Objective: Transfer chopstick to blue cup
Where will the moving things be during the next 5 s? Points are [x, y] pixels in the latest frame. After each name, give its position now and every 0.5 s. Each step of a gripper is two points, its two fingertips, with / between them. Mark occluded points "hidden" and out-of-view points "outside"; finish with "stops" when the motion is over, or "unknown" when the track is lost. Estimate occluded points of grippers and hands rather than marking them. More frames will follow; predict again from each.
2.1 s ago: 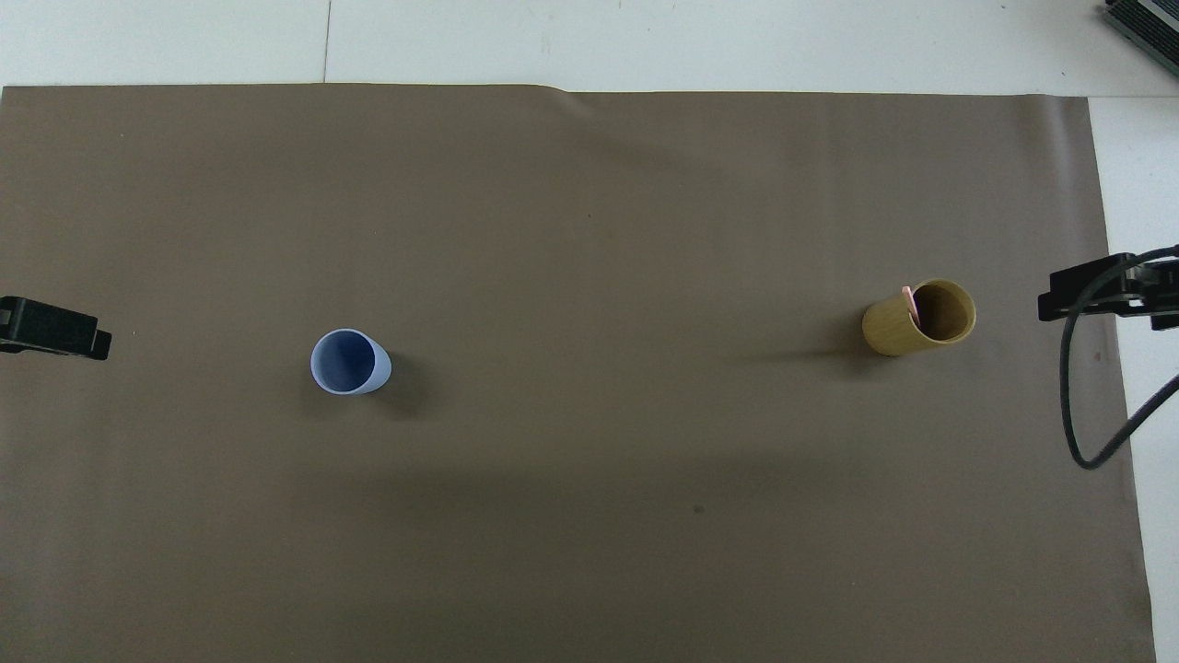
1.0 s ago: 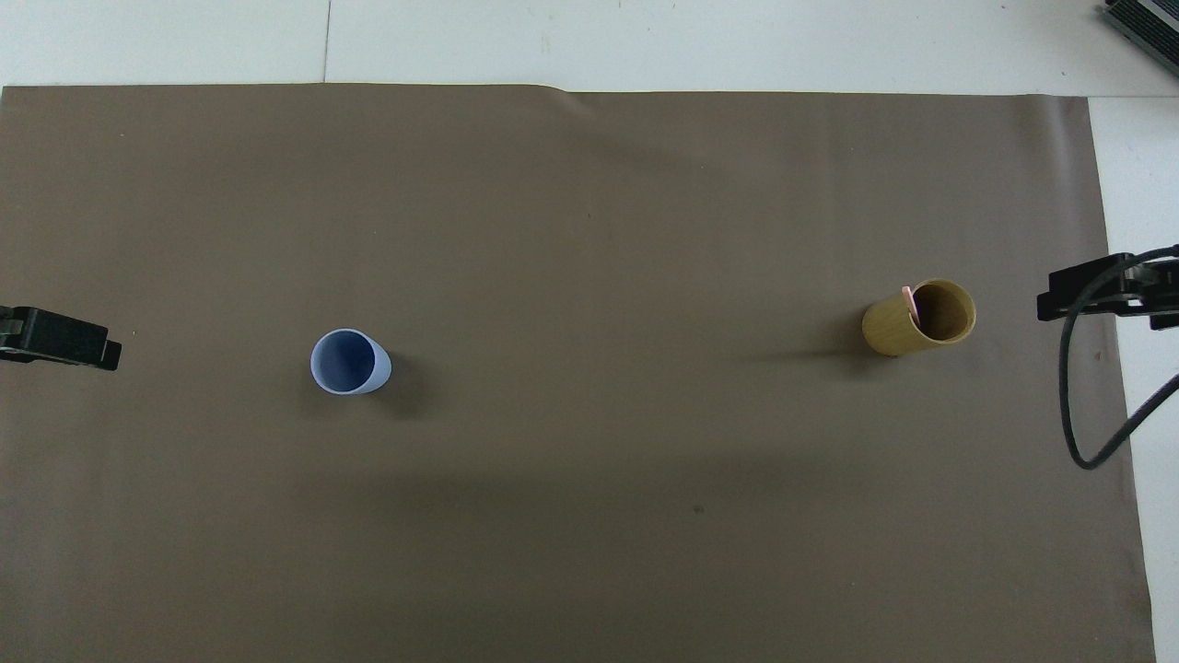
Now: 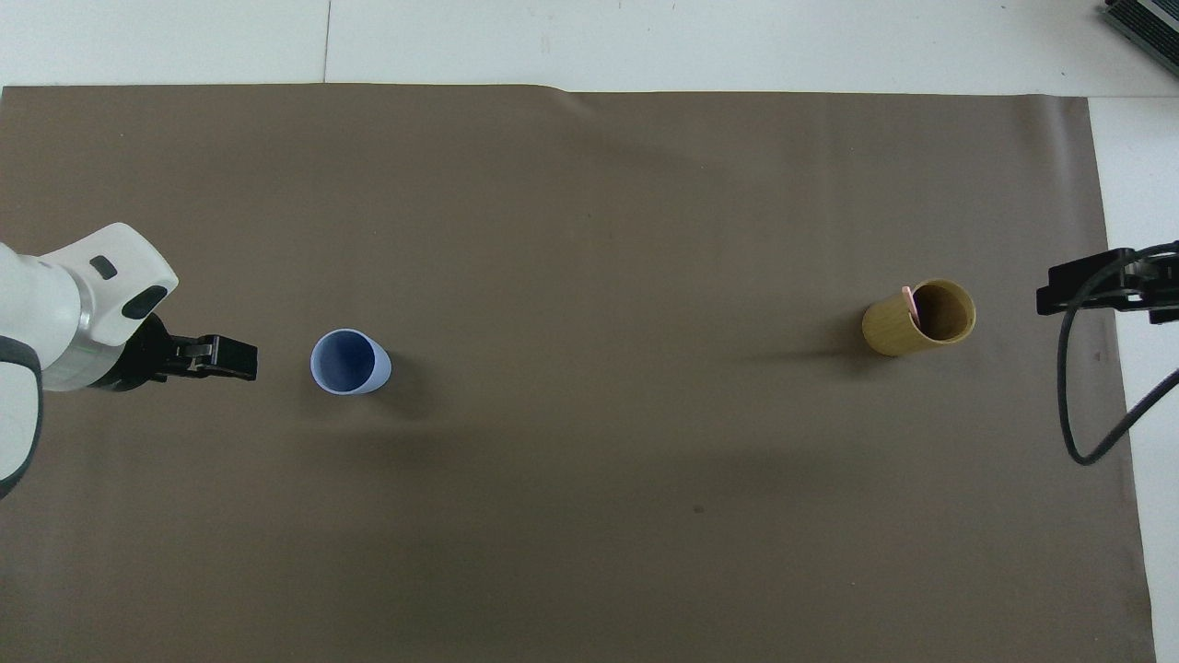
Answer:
blue cup: [350, 363] [350, 363] [351, 370] [345, 364] [333, 345] [483, 366] [615, 409] [637, 431] [636, 433] [633, 423] [626, 419]
robot's left gripper: [247, 368]/[164, 370] [317, 374]/[242, 379] [358, 381]/[292, 385] [340, 381]/[332, 381] [310, 348]/[306, 348] [461, 369]/[457, 369] [598, 415]/[595, 414] [605, 430]/[601, 430] [607, 436]/[604, 436] [607, 422]/[604, 422] [618, 400]/[570, 407]

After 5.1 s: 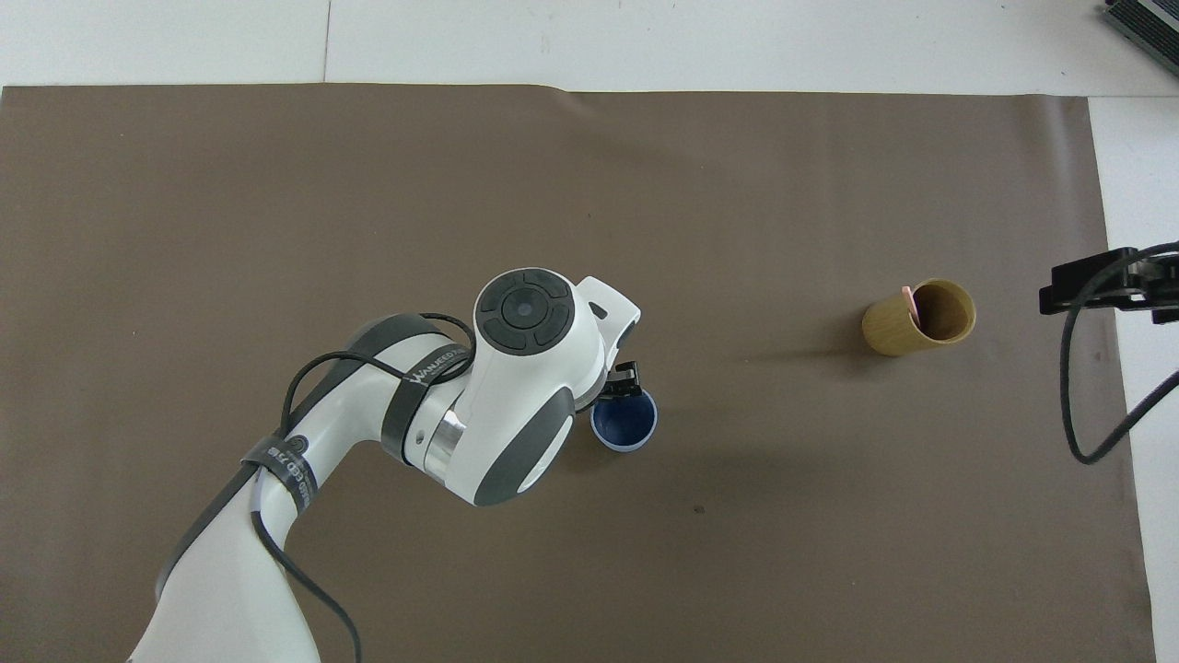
pink chopstick: [914, 309] [914, 309] [914, 309] hidden hidden [945, 306] [970, 287] [836, 326] [698, 389] [653, 416] [636, 420]
robot's left gripper: [614, 393]/[554, 402] [494, 371]/[411, 382] [313, 372]/[219, 379] [139, 360]/[32, 358] [132, 356]/[26, 355] [120, 369]/[11, 366] [130, 364]/[24, 359] stops
robot's right gripper: [1165, 311]/[1057, 302] [1098, 272]/[999, 266] [998, 266]/[910, 270] [940, 280]/[884, 292] [929, 287]/[919, 289] [1015, 266]/[1003, 267] [1069, 262]/[1057, 262] [881, 310]/[870, 310] [756, 357]/[744, 357] [690, 402]/[679, 403] [652, 401]/[642, 402]

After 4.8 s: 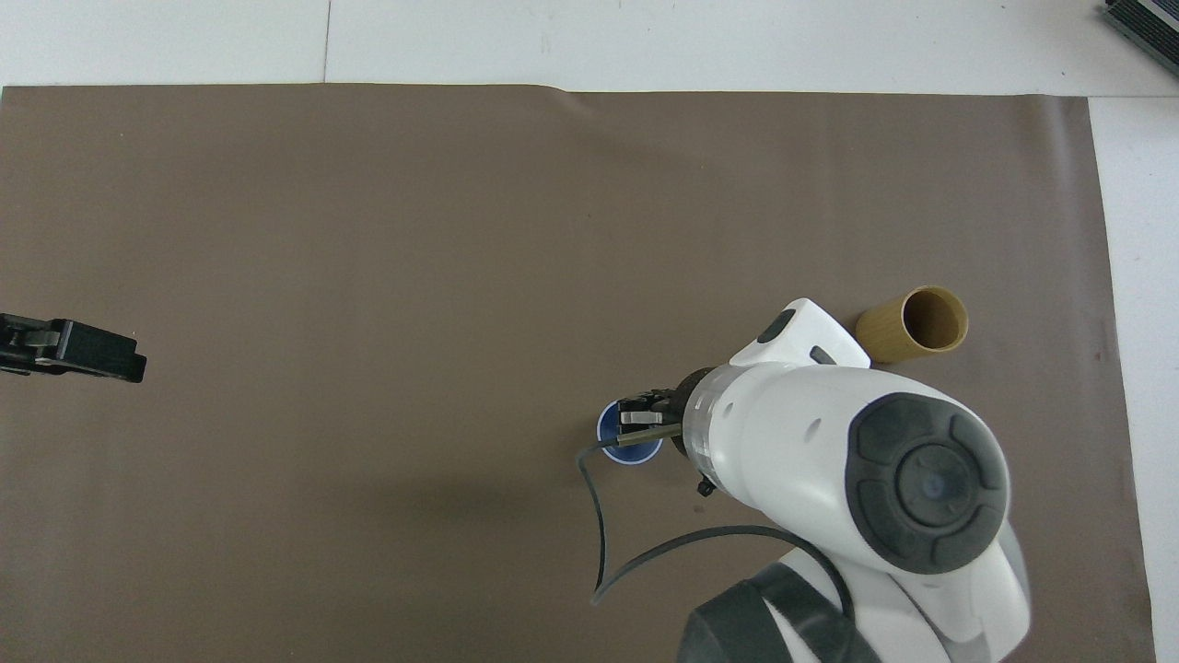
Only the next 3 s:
pink chopstick: [636, 420] hidden [630, 396] stops
robot's right gripper: [672, 397]/[662, 398] [652, 396]/[638, 397] [695, 375]/[646, 377] [897, 338]/[806, 320] [1081, 332]/[979, 315] [1155, 355]/[1045, 335] [1152, 334]/[1042, 315]

